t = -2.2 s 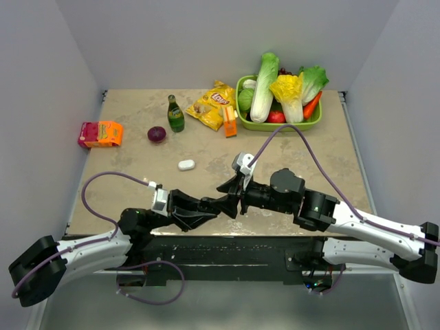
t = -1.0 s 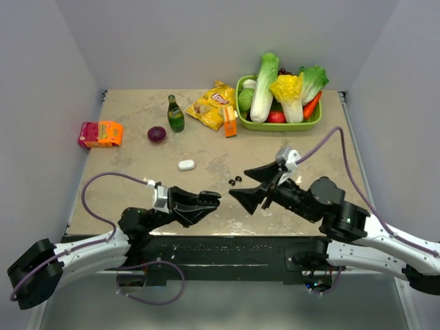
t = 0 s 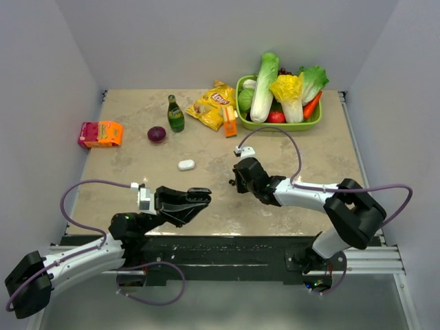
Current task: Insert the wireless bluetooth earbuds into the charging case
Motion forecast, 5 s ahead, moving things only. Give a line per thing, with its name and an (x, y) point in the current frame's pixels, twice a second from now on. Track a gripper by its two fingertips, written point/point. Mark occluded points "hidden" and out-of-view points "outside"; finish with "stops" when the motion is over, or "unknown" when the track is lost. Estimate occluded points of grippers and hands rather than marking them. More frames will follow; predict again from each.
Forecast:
robot's right gripper: (235, 182)/(237, 181) (235, 184)/(236, 184) (231, 184)/(233, 184) (228, 178)/(233, 176) (231, 177)/(236, 176) (227, 177)/(232, 176) (228, 176)/(234, 174) (229, 174)/(233, 173) (229, 177)/(234, 176) (229, 178)/(234, 177) (227, 180)/(233, 179)

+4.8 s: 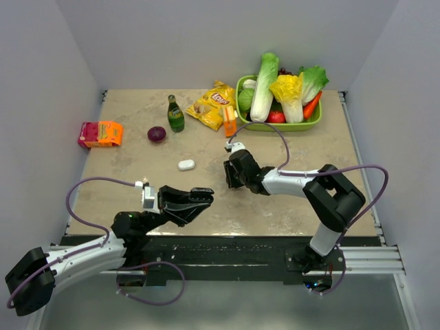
robot's right gripper: (227, 180)/(233, 178) (226, 181)/(232, 178) (223, 181)/(232, 178) (228, 176)/(237, 173) (230, 178)/(238, 175) (229, 178)/(238, 174) (230, 176)/(240, 173) (246, 175)/(249, 175) (245, 180)/(247, 180) (241, 181)/(243, 180) (239, 175)/(249, 174)

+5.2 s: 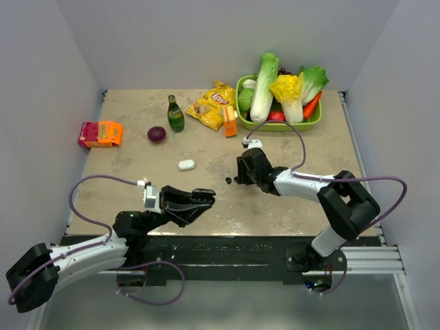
robot's right gripper: (239, 176)/(248, 174) (238, 178)/(247, 176) (236, 177)/(244, 175) (234, 177)/(243, 176) (237, 177)/(246, 176) (240, 182)/(241, 182) (242, 179)/(242, 179) (239, 177)/(239, 177) (236, 179)/(236, 179) (237, 181)/(243, 180) (233, 179)/(242, 177)

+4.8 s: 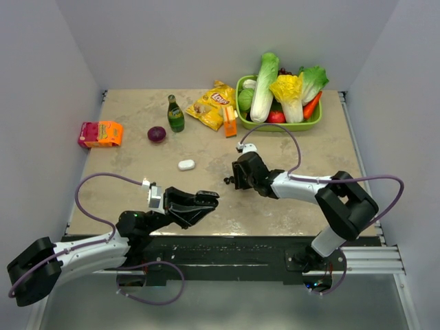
robot's right gripper: (235, 181)/(243, 179) (232, 179)/(241, 177) (231, 178)/(240, 176) (226, 177)/(235, 174) (230, 176)/(239, 173) (232, 175)/(241, 172) (232, 178)/(241, 175) (228, 178)/(237, 176) (229, 178)/(233, 177) (229, 177)/(240, 174) (233, 178)/(243, 176)

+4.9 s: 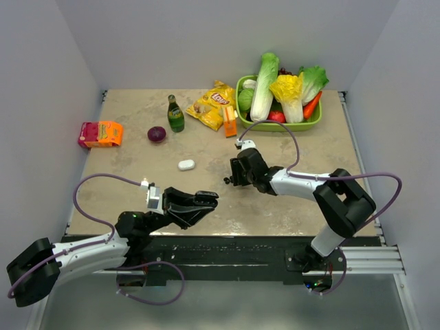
black charging case: (206, 198) (206, 198) (206, 198) (206, 198) (206, 198) (208, 197) (212, 192) (217, 190) (220, 193) (221, 196) (221, 197)
black earbud: (232, 179) (232, 179) (231, 179) (231, 179) (231, 177) (239, 166) (239, 166) (237, 182) (228, 198) (226, 198) (225, 199)
robot's left gripper: (212, 199)/(213, 206) (212, 199)/(213, 206) (212, 199)/(213, 206) (212, 199)/(213, 206) (212, 199)/(213, 206) (213, 199)/(214, 206) (214, 192)/(216, 199) (221, 190)/(222, 197) (226, 194)/(225, 202) (227, 198)/(226, 205) (227, 200)/(226, 207)
robot's right gripper: (233, 178)/(243, 175) (232, 179)/(242, 176) (230, 178)/(238, 176) (231, 177)/(234, 176) (230, 176)/(232, 175) (237, 172)/(238, 172) (243, 163)/(244, 163) (238, 182)/(238, 181) (230, 198)/(231, 197) stops

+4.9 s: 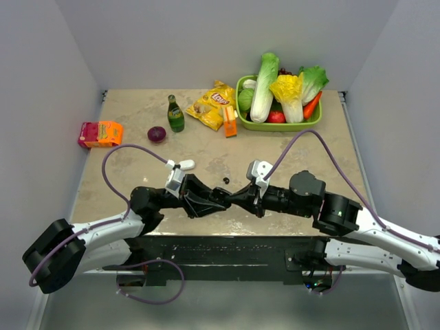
robot's left gripper: (227, 200)/(226, 207) (227, 202)/(225, 209) (227, 202)/(226, 209) (226, 198)/(225, 206) (223, 198)/(223, 205) (223, 198)/(222, 206) (226, 201)/(226, 208) (226, 202)/(226, 209) (218, 204)/(219, 211) (222, 200)/(222, 207) (225, 198)/(226, 205)
robot's right gripper: (228, 198)/(229, 197) (228, 202)/(228, 201) (226, 206)/(228, 200) (247, 183)/(257, 170) (225, 197)/(239, 176) (218, 206)/(231, 182) (219, 202)/(234, 181) (223, 192)/(240, 174) (240, 166)/(261, 155) (221, 197)/(233, 175) (220, 204)/(231, 182)

